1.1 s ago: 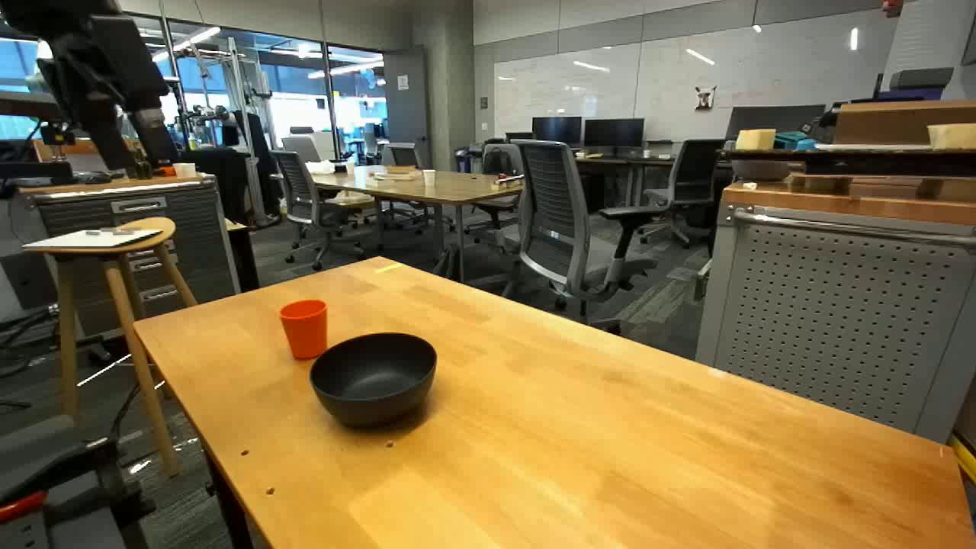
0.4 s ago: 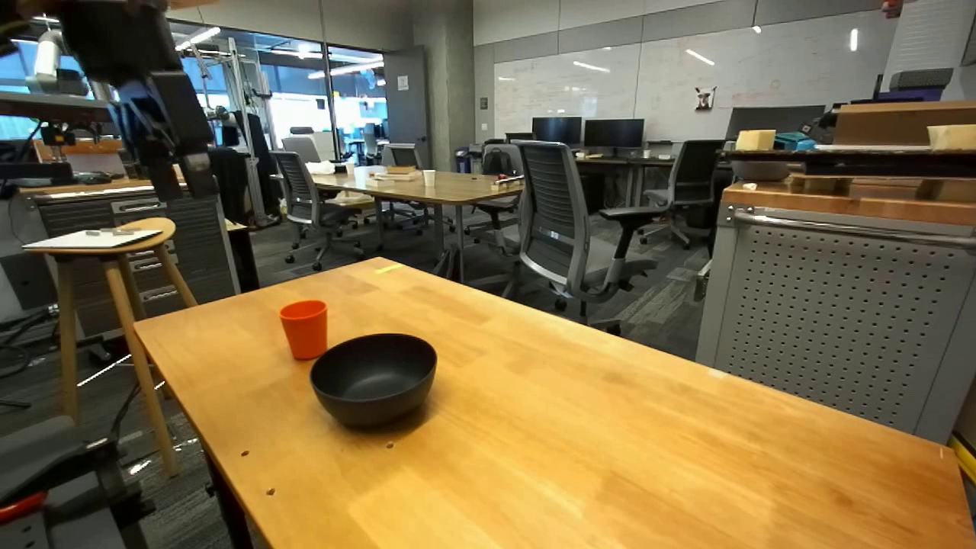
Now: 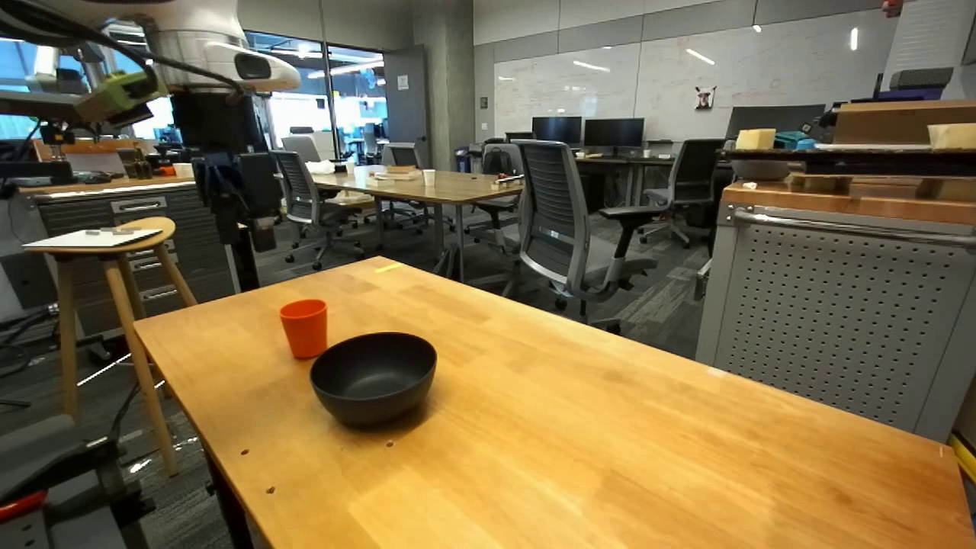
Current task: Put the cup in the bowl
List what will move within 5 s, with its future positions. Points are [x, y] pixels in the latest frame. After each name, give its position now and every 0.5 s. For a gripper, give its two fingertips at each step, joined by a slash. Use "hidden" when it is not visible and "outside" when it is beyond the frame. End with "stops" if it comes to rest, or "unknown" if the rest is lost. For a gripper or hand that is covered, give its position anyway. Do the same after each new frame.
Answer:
orange cup: [305, 329] [305, 329] [305, 329] [312, 326] [319, 322] [356, 283] [375, 278] [366, 325] [375, 355] [371, 370] [371, 369]
gripper: [267, 250]/[234, 245] [316, 287]/[282, 276] [340, 325]/[309, 312] [338, 339]/[321, 328] [332, 329]/[330, 328] [365, 284]/[364, 283] [380, 283]/[380, 282] [363, 341]/[363, 340] [378, 367]/[378, 365] [379, 382]/[377, 367] [351, 283]/[332, 272]

